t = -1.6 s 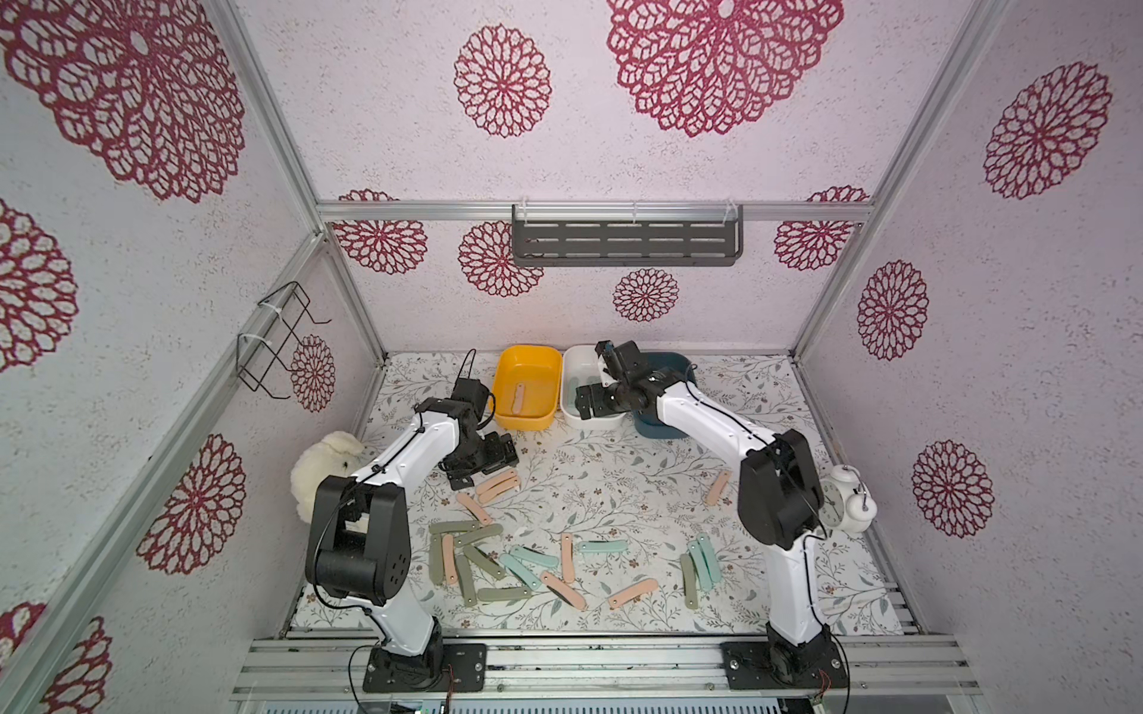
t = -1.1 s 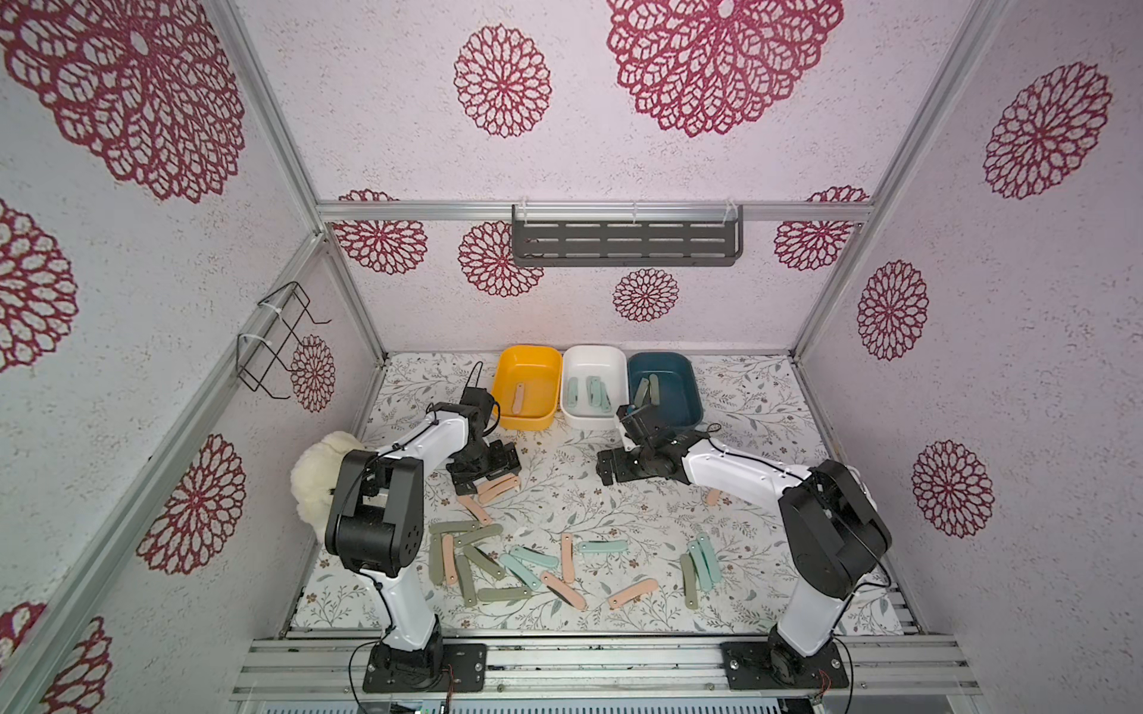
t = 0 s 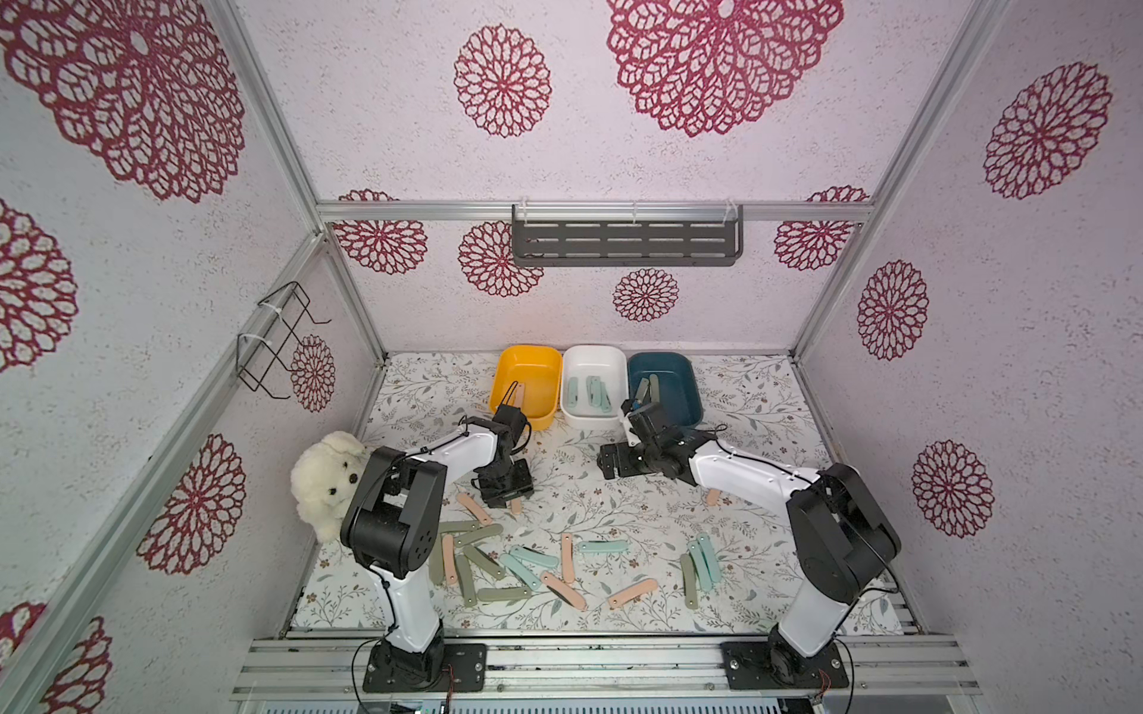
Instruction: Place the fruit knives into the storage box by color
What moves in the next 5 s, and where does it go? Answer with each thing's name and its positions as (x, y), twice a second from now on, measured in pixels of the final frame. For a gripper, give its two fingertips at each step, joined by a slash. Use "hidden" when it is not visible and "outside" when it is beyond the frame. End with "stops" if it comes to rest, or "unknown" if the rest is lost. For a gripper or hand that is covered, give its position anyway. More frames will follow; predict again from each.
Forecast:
pink fruit knife: (513, 498) (511, 498) (513, 496) hidden (518, 400) (518, 400) hidden (518, 398) hidden hidden hidden
left gripper: (505, 498)/(520, 494) (504, 500)/(518, 498) (505, 498)/(520, 496) (509, 442)/(522, 440) (511, 403)/(524, 402) (508, 394)/(530, 392) (503, 403)/(528, 398) (490, 457)/(515, 451) (491, 464)/(513, 459) (495, 457)/(513, 453) (499, 449)/(513, 447)
right gripper: (605, 478)/(602, 453) (607, 475)/(604, 450) (609, 471)/(605, 446) (595, 453)/(591, 428) (580, 427)/(577, 403) (576, 419)/(573, 396) (582, 449)/(577, 426) (587, 497)/(579, 472) (584, 499)/(576, 474) (580, 489)/(573, 464) (576, 479)/(570, 454)

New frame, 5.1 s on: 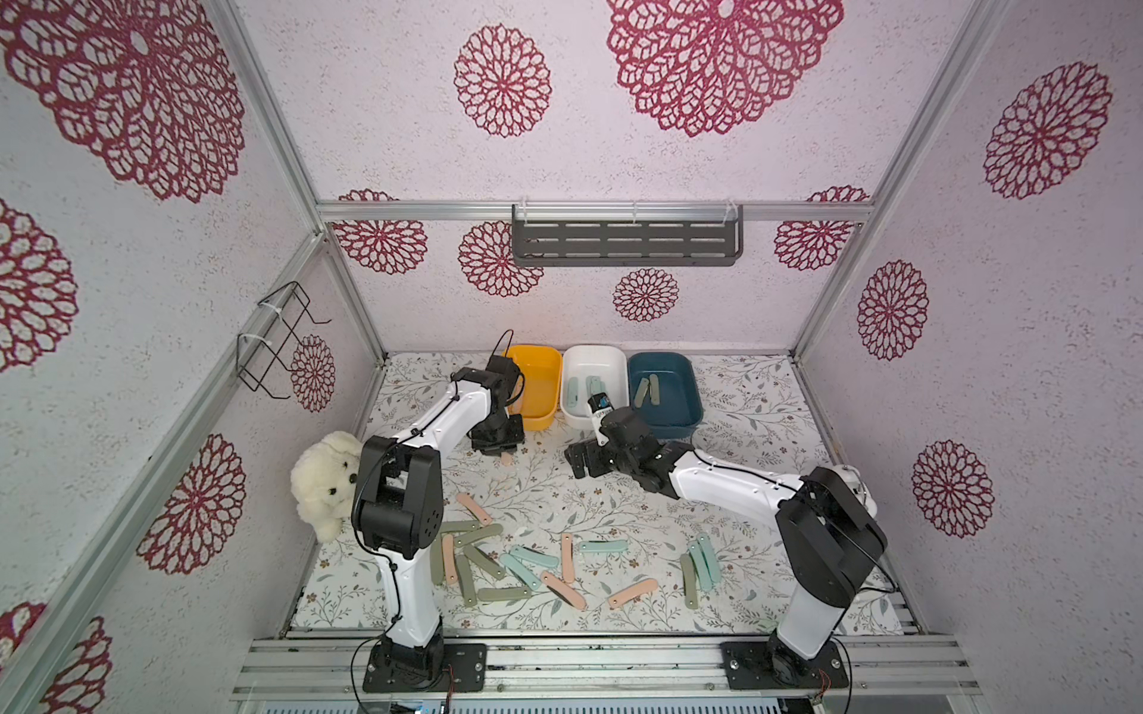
pink fruit knife: (505, 450) (507, 427) (509, 404) stops
pink fruit knife: (566, 557) (566, 557) (566, 557) (566, 557) (566, 557) (566, 557) (566, 557) (566, 557) (566, 559) (565, 546) (564, 534)
left gripper: (500, 448)/(513, 446) (503, 424)/(520, 422) (507, 399)/(527, 398) (509, 402)/(536, 398) (518, 456)/(545, 452) (532, 503)/(559, 499) (552, 532)/(580, 532) (555, 557)/(580, 557) (561, 560)/(575, 560) (559, 546)/(573, 546) (557, 532)/(571, 532)
right gripper: (575, 477)/(570, 452) (577, 462)/(573, 437) (580, 447)/(576, 422) (587, 463)/(581, 437) (599, 526)/(591, 500) (614, 570)/(604, 542) (634, 578)/(625, 548) (645, 573)/(636, 543) (648, 571)/(639, 541) (647, 564)/(638, 534) (646, 557)/(638, 527)

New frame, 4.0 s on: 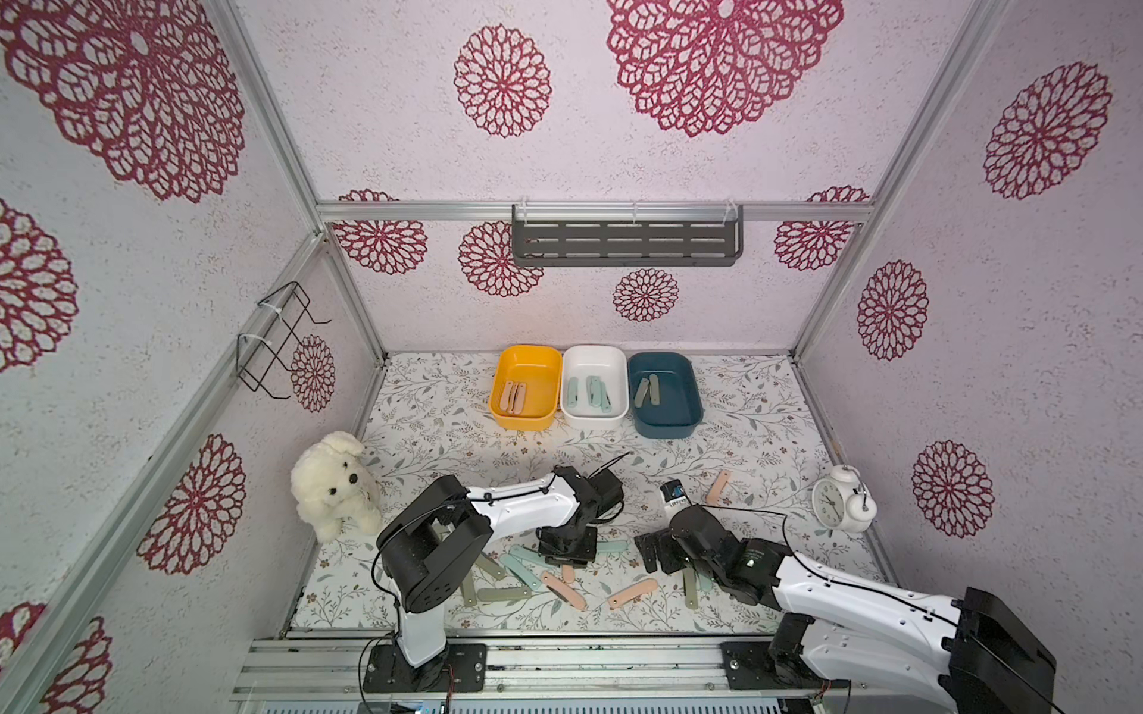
pink fruit knife: (566, 559) (565, 546) (564, 534) (542, 471) (516, 409) (515, 401) stops
left gripper: (561, 560)/(575, 560) (559, 546)/(573, 546) (557, 532)/(571, 532) (537, 472)/(550, 470) (511, 407)/(523, 405) (509, 398)/(522, 396) (506, 396)/(526, 394) (516, 390)/(542, 387) (532, 403)/(557, 400) stops
right gripper: (648, 571)/(639, 541) (647, 564)/(638, 534) (646, 557)/(638, 527) (624, 513)/(617, 487) (609, 479)/(604, 454) (627, 463)/(624, 438) (652, 461)/(655, 437) (683, 471)/(691, 447) (700, 488)/(711, 466) (705, 491)/(711, 475) (699, 494)/(703, 482)

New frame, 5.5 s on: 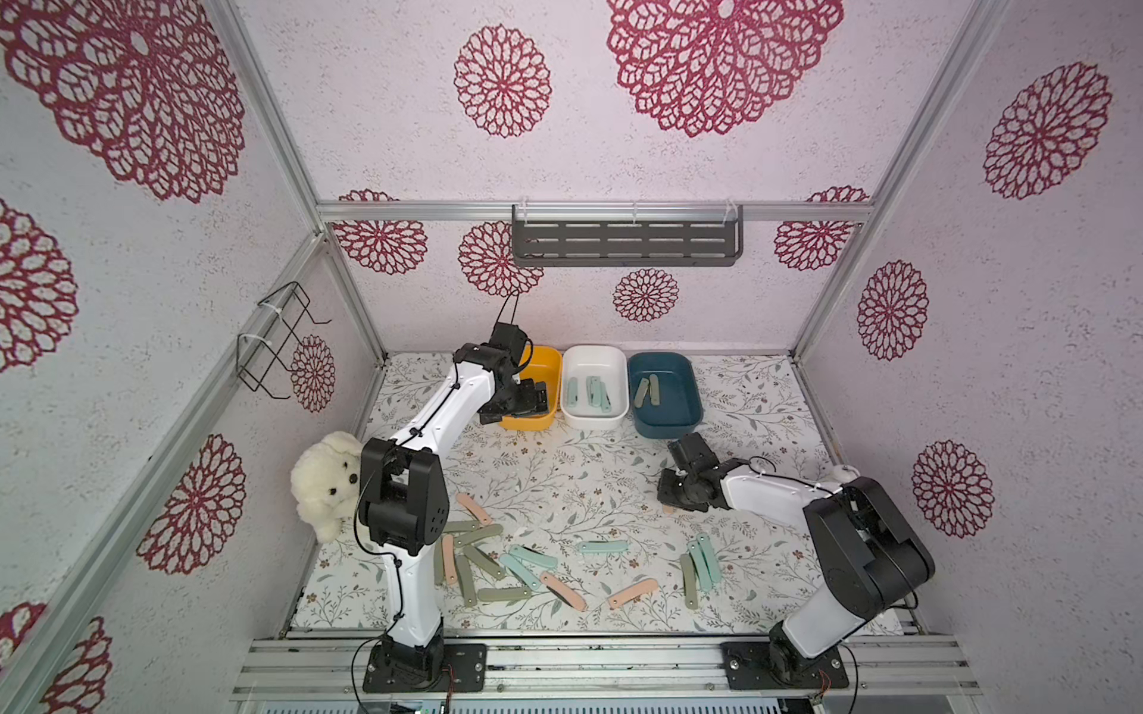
pink fruit knife: (675, 494) (624, 490) (602, 487) hidden hidden hidden hidden hidden (542, 420) (540, 408) (538, 398)
left gripper: (520, 414)/(545, 409) (508, 426)/(533, 419) (499, 428)/(524, 420) (495, 434)/(520, 425) (489, 436)/(514, 427) stops
right gripper: (668, 500)/(672, 487) (619, 497)/(622, 484) (598, 494)/(603, 483) (588, 498)/(595, 489) (580, 496)/(589, 489) (579, 495)/(589, 488) (574, 490)/(585, 483) (554, 459)/(563, 452) (539, 434)/(549, 427) (535, 417)/(546, 411) (530, 403)/(545, 398)

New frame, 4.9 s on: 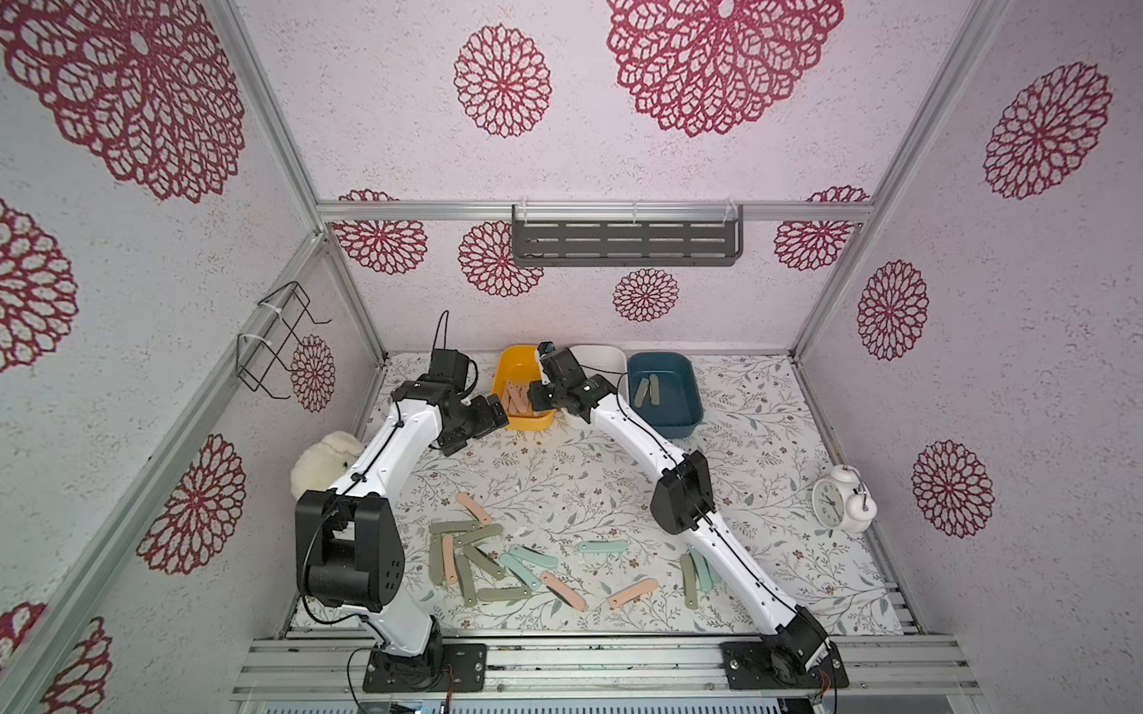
left gripper: (482, 434)/(505, 421) (495, 463)/(518, 449) (501, 472)/(524, 458) (505, 462)/(528, 449) (507, 444)/(530, 431) (517, 444)/(540, 431) (524, 473)/(549, 462) (525, 492)/(550, 482) (525, 499)/(550, 489) stops
right gripper: (532, 403)/(543, 398) (529, 412)/(529, 392) (538, 410)/(532, 387) (575, 378)/(568, 353) (618, 355)/(611, 329) (655, 440)/(647, 413) (654, 511)/(645, 484) (648, 544)/(637, 522) (635, 544)/(626, 524) (621, 536)/(613, 518) (609, 528)/(603, 510)

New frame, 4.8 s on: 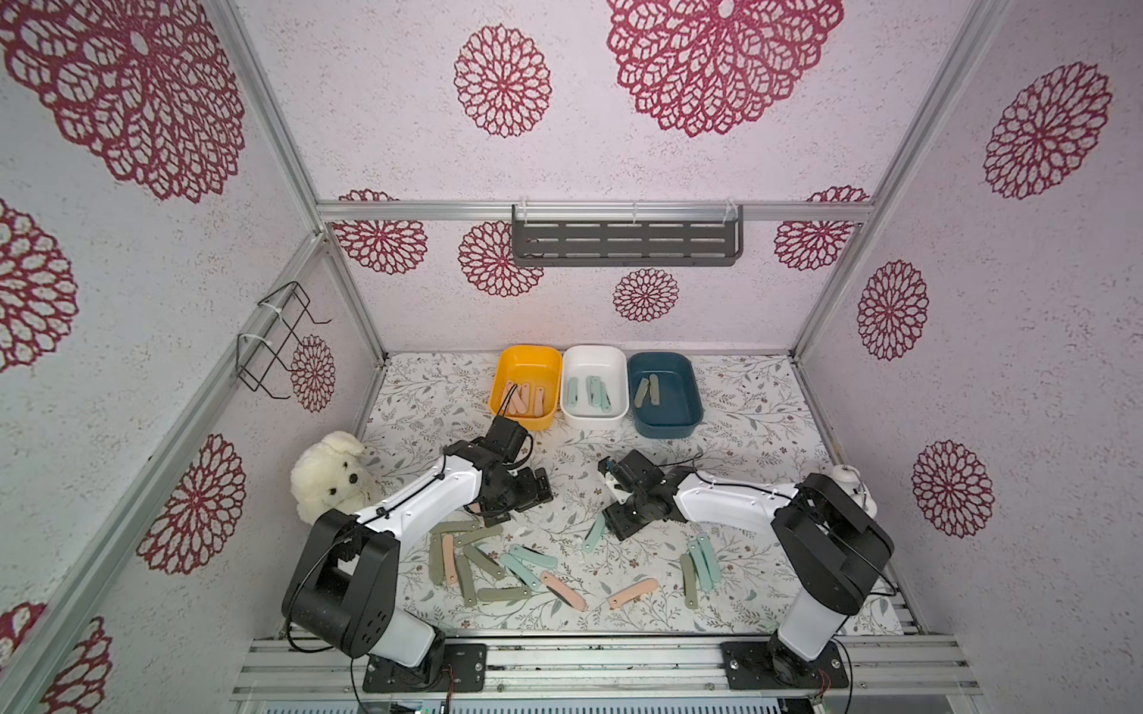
mint green fruit knife: (597, 530) (591, 527) (591, 528) (591, 528) (591, 527) (591, 521) (599, 469) (601, 428) (600, 394) stops
left gripper: (525, 507)/(550, 496) (525, 507)/(550, 496) (516, 502)/(541, 491) (516, 502)/(541, 491) (516, 502)/(541, 491) (513, 500)/(538, 489) (519, 479)/(544, 469) (522, 469)/(547, 458) (523, 464)/(548, 453) (523, 478)/(546, 468) (532, 487)/(557, 477)
right gripper: (613, 532)/(605, 514) (604, 523)/(598, 503) (582, 523)/(598, 521) (584, 525)/(598, 523) (584, 523)/(597, 521) (582, 518)/(597, 516) (591, 460)/(604, 460) (594, 421)/(607, 421) (593, 393)/(605, 393) (580, 389)/(604, 386) (566, 373)/(589, 368)

